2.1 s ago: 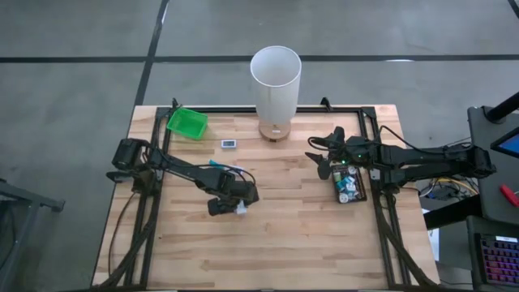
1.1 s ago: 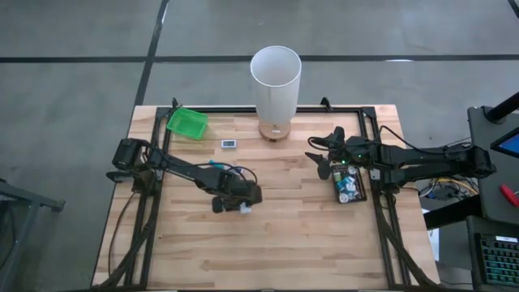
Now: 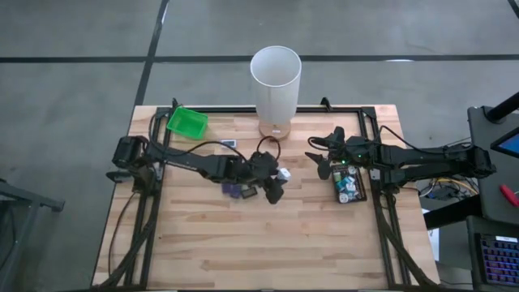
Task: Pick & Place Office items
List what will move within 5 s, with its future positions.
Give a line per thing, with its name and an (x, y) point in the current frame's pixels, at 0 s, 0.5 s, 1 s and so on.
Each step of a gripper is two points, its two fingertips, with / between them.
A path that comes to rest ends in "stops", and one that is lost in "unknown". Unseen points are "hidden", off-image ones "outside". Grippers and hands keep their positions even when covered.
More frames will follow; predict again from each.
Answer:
robot's left gripper: (281, 172)/(286, 180) (285, 163)/(288, 173) (280, 158)/(282, 168) (289, 163)/(290, 174) (290, 162)/(291, 173) (292, 170)/(292, 180) (289, 172)/(290, 182) (287, 173)/(288, 182) (287, 172)/(288, 184) (291, 160)/(295, 174) (281, 149)/(282, 165)

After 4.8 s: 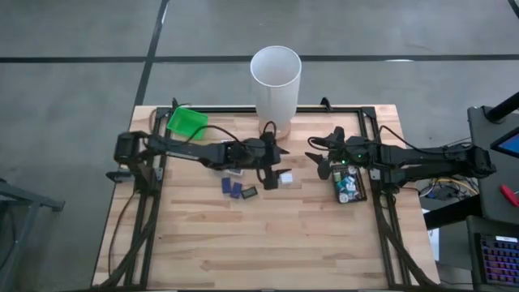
robot's left gripper: (289, 153)/(291, 169) (261, 145)/(263, 162) (241, 143)/(243, 160) stops
robot's right gripper: (305, 153)/(311, 142) (305, 153)/(311, 142) (305, 153)/(311, 142) (305, 151)/(310, 141) (300, 165)/(303, 153) (288, 183)/(288, 169) (285, 188)/(285, 174) (284, 183)/(285, 170) stops

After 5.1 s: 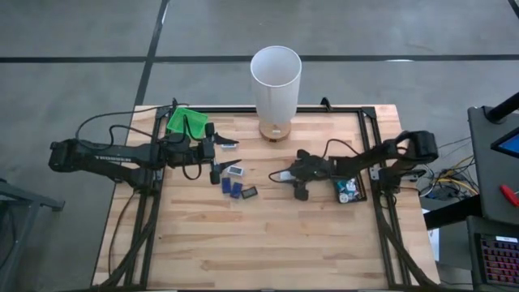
small white cube: (285, 175) (303, 163) hidden hidden hidden hidden (341, 174) stops
robot's right gripper: (283, 181)/(284, 172) (299, 168)/(303, 160) (334, 168)/(341, 163) (343, 175)/(352, 173) (339, 176)/(350, 173) (337, 172)/(348, 169) (322, 162)/(332, 154) (309, 153)/(317, 143) (300, 143)/(306, 132) (298, 147)/(302, 134) (304, 139)/(308, 126)

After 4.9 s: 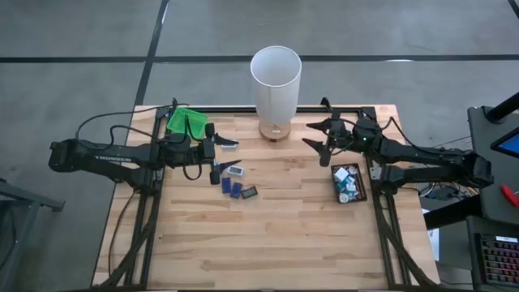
robot's left gripper: (239, 143)/(241, 161) (239, 143)/(241, 161) (239, 143)/(241, 160) (239, 143)/(241, 160) (239, 143)/(241, 160) (239, 143)/(241, 161) (239, 143)/(241, 161) (239, 143)/(241, 161) (239, 143)/(241, 161) (234, 145)/(237, 160) (226, 146)/(231, 161)
robot's right gripper: (302, 139)/(306, 126) (316, 142)/(321, 127) (322, 153)/(326, 137) (325, 155)/(330, 139) (324, 158)/(330, 142) (328, 153)/(335, 137) stops

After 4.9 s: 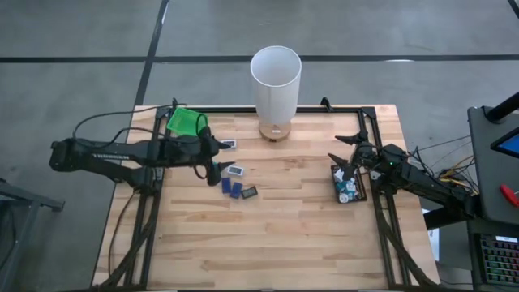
robot's left gripper: (231, 146)/(235, 162) (213, 148)/(218, 162) (212, 150)/(215, 163) (213, 151)/(214, 164) (214, 155)/(216, 168) (214, 158)/(215, 171) (216, 161)/(217, 172) (218, 163)/(218, 167) (218, 164)/(218, 166) (220, 161)/(221, 163) (214, 137)/(215, 138)

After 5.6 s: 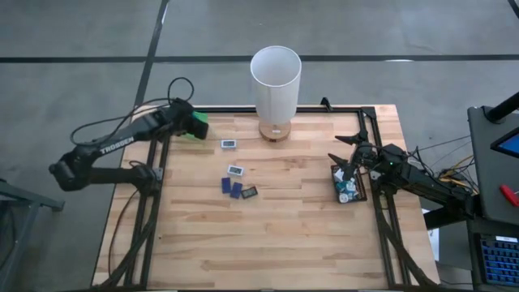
robot's left gripper: (192, 122)/(194, 123) (190, 125)/(192, 125) (191, 127)/(194, 128) (193, 127)/(198, 128) (198, 119)/(206, 123) (217, 126)/(221, 137) (227, 132)/(228, 143) (228, 138)/(229, 149) (228, 140)/(229, 151) stops

